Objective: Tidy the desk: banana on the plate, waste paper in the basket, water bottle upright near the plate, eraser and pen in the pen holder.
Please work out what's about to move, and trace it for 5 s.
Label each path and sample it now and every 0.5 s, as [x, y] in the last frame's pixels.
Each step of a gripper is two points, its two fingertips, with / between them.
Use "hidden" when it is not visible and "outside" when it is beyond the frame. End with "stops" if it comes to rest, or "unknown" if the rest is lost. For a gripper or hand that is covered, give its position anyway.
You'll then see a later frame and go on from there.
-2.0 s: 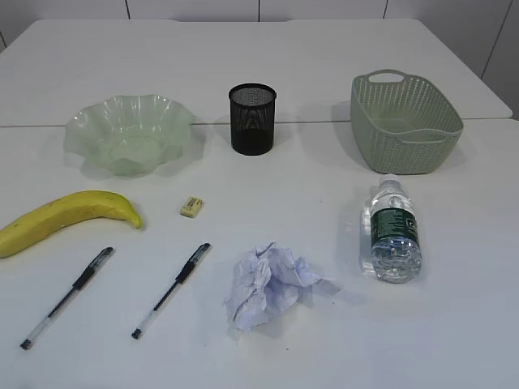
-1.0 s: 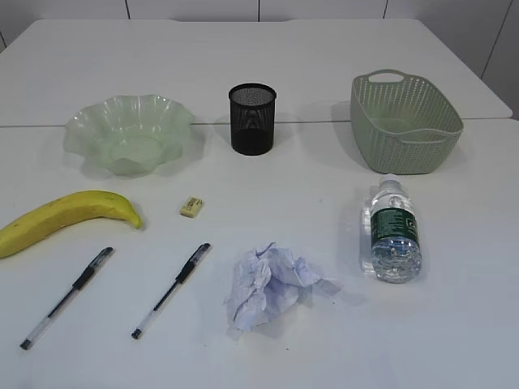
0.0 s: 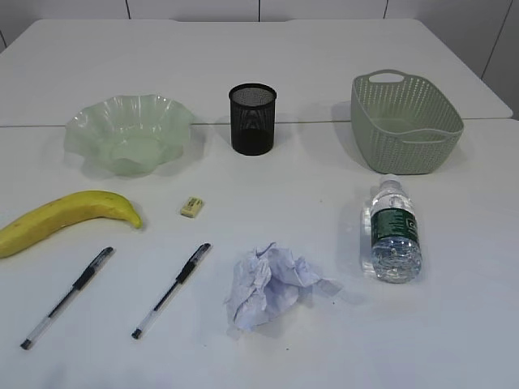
robot's left gripper: outside outside outside outside outside outside outside outside/[23, 181] [16, 177]/[47, 192] [29, 194]/[56, 209] [37, 211]/[62, 227]

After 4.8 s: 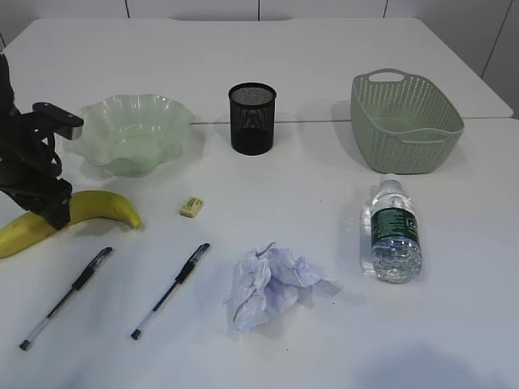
yellow banana: [65, 216] [66, 214] [66, 218] [67, 209] [72, 188] [84, 157] [99, 117] [114, 96] [126, 97] [132, 118] [137, 135]
robot's left gripper: [33, 207]/[59, 223] [39, 212]/[59, 224] [40, 220]/[54, 228] [34, 213]/[49, 221] [46, 188]/[62, 196] [63, 164]/[80, 171] [77, 96]/[94, 102] [93, 107]/[109, 113] [106, 100]/[121, 105] [104, 115]/[119, 121] [98, 113]/[121, 120]

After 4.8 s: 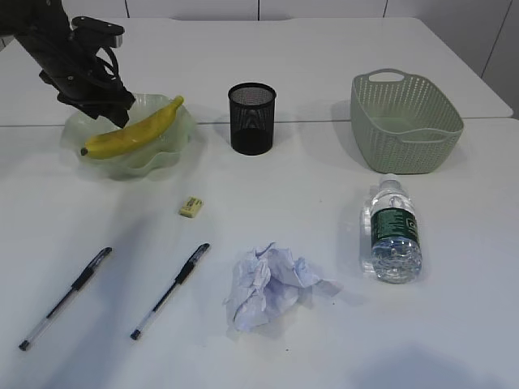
robot's left gripper: [100, 114]/[122, 121] [82, 94]/[105, 101] [60, 73]/[87, 79] [21, 116]/[53, 120] outside outside outside outside outside outside outside
robot's right gripper: outside outside outside outside outside outside outside [441, 288]/[448, 217] [398, 275]/[405, 216] [343, 293]/[349, 236] [324, 307]/[334, 261]

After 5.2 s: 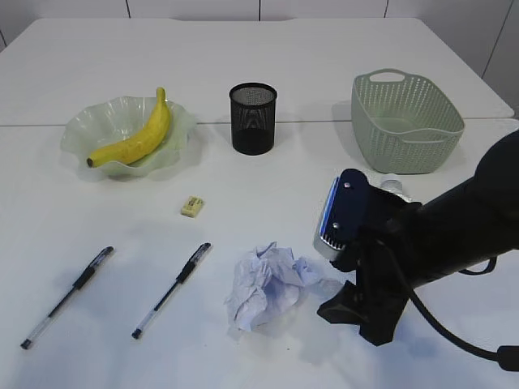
crumpled white paper: [272, 285] [272, 285] [265, 294] [264, 305] [263, 262] [296, 189] [340, 139] [384, 104] [404, 86] [416, 76] [411, 73]
robot's right gripper: [325, 314]/[334, 270] [314, 308]/[324, 268] [314, 288]/[316, 282] [310, 287]/[310, 287] [309, 239]/[309, 239] [345, 165]/[345, 165] [402, 137]/[402, 137] [444, 96]/[444, 96] [437, 77]/[437, 77] [455, 74]/[455, 74] [446, 71]/[446, 71]

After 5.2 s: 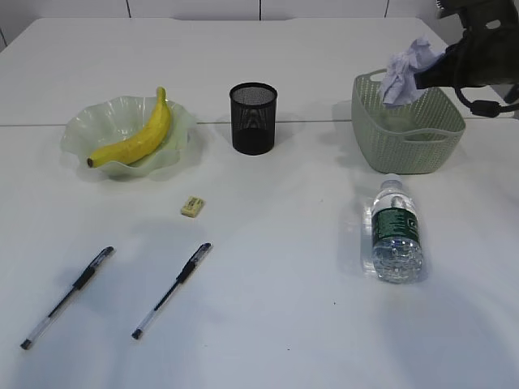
crumpled white paper: [409, 72] [413, 79] [414, 93] [407, 128] stops
robot's right gripper: [444, 69]/[444, 69] [448, 75]/[448, 75] [444, 77]/[463, 71] [437, 60]/[466, 55] [466, 44]/[500, 39] [468, 99]/[502, 96] [431, 136]/[461, 133] [412, 184]/[438, 177] [419, 187]/[445, 183] [415, 174]/[443, 175] [397, 184]/[429, 189]

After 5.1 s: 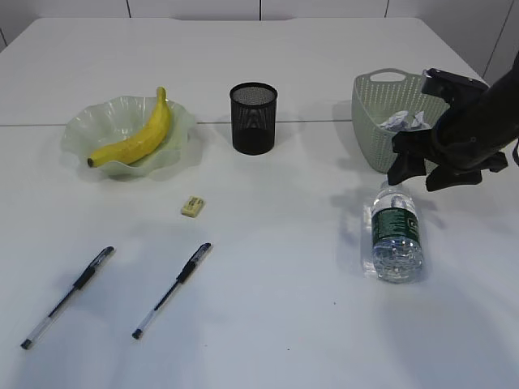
water bottle with green label: [395, 231] [395, 231] [398, 232] [401, 233] [411, 223] [431, 198] [451, 173] [480, 134] [504, 111] [497, 101] [490, 92]
robot's left gripper: outside outside outside outside outside outside outside outside outside [9, 140]/[30, 155] [37, 99]/[46, 123]
robot's right gripper: [394, 180]/[426, 186] [381, 179]/[412, 186] [375, 188]/[405, 196] [372, 194]/[401, 202] [377, 198]/[396, 203] [389, 173]/[405, 175] [405, 125]/[422, 125] [428, 63]/[446, 61] [468, 9]/[488, 2] outside outside

